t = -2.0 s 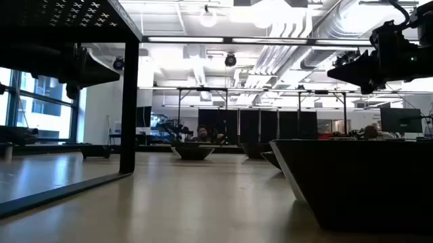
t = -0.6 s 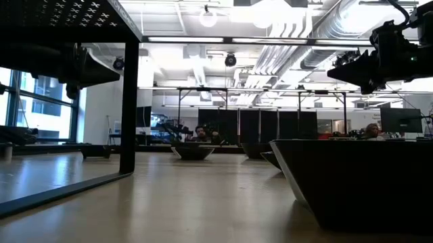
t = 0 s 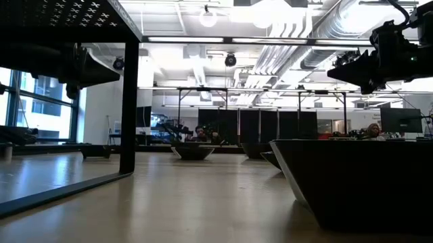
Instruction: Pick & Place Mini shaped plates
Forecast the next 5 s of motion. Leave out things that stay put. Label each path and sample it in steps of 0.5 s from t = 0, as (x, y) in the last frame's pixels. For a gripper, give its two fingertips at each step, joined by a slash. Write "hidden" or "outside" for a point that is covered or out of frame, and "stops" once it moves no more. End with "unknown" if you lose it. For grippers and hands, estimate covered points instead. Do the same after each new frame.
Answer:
robot's left gripper: (119, 78)/(119, 78) (120, 66)/(120, 66) (134, 75)/(134, 75) (171, 104)/(172, 103) (167, 129)/(180, 125) (208, 116)/(218, 110) (203, 125)/(211, 124) (185, 85)/(188, 85) (167, 107)/(175, 105) (163, 119)/(172, 118) (174, 99)/(175, 99)
robot's right gripper: (328, 76)/(328, 76) (328, 76)/(328, 76) (333, 56)/(333, 56) (335, 59)/(335, 59) (333, 58)/(333, 58) (332, 59)/(332, 59) (330, 60)/(330, 60) (330, 61)/(330, 61) (330, 63)/(330, 63) stops

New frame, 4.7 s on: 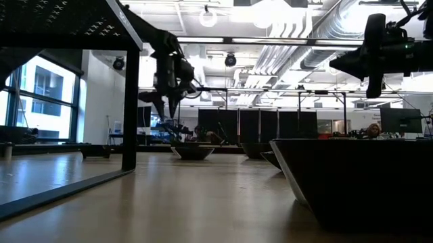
robot's left gripper: (163, 118)/(171, 117) (188, 86)/(188, 86) (197, 87)/(197, 87) (175, 132)/(183, 130) (172, 152)/(181, 150) (180, 119)/(180, 119) (164, 18)/(164, 18) outside outside outside outside
robot's right gripper: (330, 65)/(330, 65) (329, 66)/(329, 66) (322, 71)/(322, 71) (314, 68)/(314, 68) (314, 66)/(314, 66) (314, 66)/(314, 66) (314, 67)/(314, 67) (312, 73)/(312, 73) (311, 77)/(311, 77) stops

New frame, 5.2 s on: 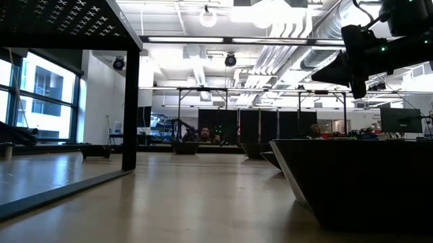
black deep mini plate: (185, 148) (185, 148) (185, 148) (185, 148) (185, 148) (185, 148) (184, 148) (183, 148) (195, 146) (203, 133) (206, 106)
black angular bowl: (369, 184) (369, 184) (369, 184) (369, 184) (369, 184) (352, 168) (269, 90) (220, 44) (359, 185) stops
robot's left gripper: outside outside outside (152, 32)/(152, 32) (150, 60)/(150, 59) (150, 59)/(150, 59) (151, 59)/(151, 59) (151, 59)/(151, 59) (151, 59)/(151, 59) (152, 61)/(152, 60) (180, 65)/(185, 60)
robot's right gripper: (311, 78)/(311, 78) (312, 79)/(312, 79) (309, 76)/(309, 76) (264, 88)/(264, 88) (218, 118)/(218, 119) (202, 138)/(207, 141) (197, 138)/(201, 140) (197, 139)/(201, 142) (203, 141)/(203, 142) (219, 123)/(219, 123) (224, 86)/(224, 86)

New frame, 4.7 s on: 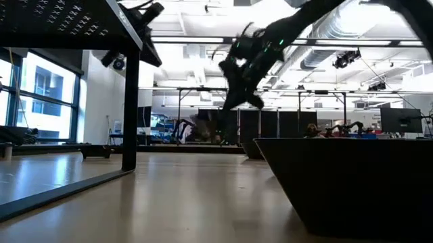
black deep mini plate: (209, 124) (205, 94) (201, 69) (198, 48) (194, 24) hidden hidden hidden hidden hidden hidden
robot's left gripper: (161, 65)/(162, 64) (186, 64)/(192, 59) (185, 66)/(188, 64) (182, 60)/(182, 60) outside outside outside outside outside outside (118, 83)/(118, 83)
robot's right gripper: (224, 107)/(224, 107) (220, 73)/(220, 73) (216, 60)/(216, 60) (220, 42)/(222, 45) (255, 45)/(255, 45) (259, 62)/(259, 62) (258, 62)/(258, 62) stops

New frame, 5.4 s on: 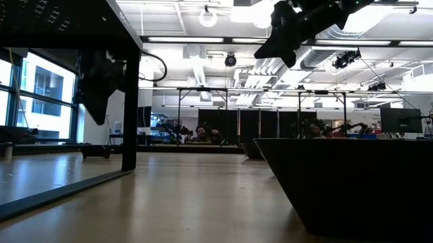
black footed mini plate: (96, 152) (97, 152) (100, 151) (111, 104) hidden hidden hidden hidden hidden hidden hidden
robot's left gripper: (102, 124)/(102, 123) (93, 150)/(96, 149) (93, 153)/(93, 153) (108, 107)/(108, 107) (108, 4)/(108, 4) outside outside (61, 10)/(60, 10) (61, 12)/outside (131, 15)/(130, 14) (134, 78)/(134, 78)

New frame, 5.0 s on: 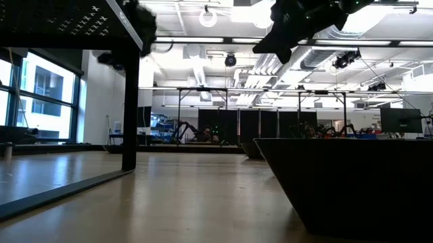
robot's left gripper: (134, 78)/(134, 78) (110, 103)/(110, 103) (111, 103)/(111, 103) (127, 101)/(127, 101) (129, 112)/(129, 112) (112, 139)/(112, 139) (114, 149)/(114, 149) (118, 141)/(124, 139) (101, 144)/(112, 141) (106, 146)/(110, 144) (111, 124)/(112, 124)

